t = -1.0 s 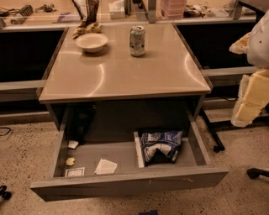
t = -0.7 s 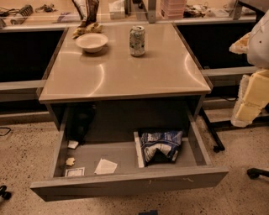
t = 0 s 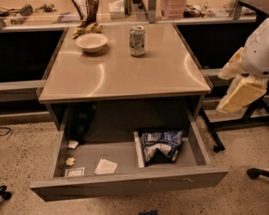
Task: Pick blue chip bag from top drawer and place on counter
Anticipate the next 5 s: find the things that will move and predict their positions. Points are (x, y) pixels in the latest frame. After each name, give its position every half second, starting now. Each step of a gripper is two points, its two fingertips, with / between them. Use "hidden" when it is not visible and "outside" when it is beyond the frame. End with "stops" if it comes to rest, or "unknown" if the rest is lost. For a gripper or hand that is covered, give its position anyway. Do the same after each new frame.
robot gripper: (219, 76)/(219, 109) (196, 103)/(195, 111) (174, 119)/(173, 125) (167, 131)/(166, 137) (167, 132)/(167, 139) (165, 131)/(166, 145) (165, 124)/(168, 155) (165, 120)/(168, 161) (165, 122)/(166, 161) (164, 127)/(165, 160) (164, 127)/(165, 154)

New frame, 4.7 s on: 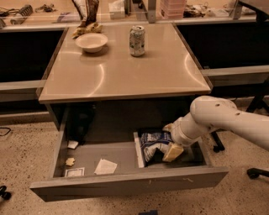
blue chip bag: (158, 148) (156, 144) (154, 139) (155, 128) (156, 97) (153, 91) (149, 79) (148, 68) (149, 68) (148, 70) (147, 73)
robot gripper: (163, 129)/(164, 160) (164, 126)/(165, 151) (165, 124)/(165, 143) (167, 115)/(167, 130) (171, 81)/(170, 99) (168, 77)/(167, 94) (162, 67)/(161, 83) (159, 58)/(157, 73) (160, 58)/(157, 73) (159, 58)/(156, 75) (158, 57)/(155, 79)

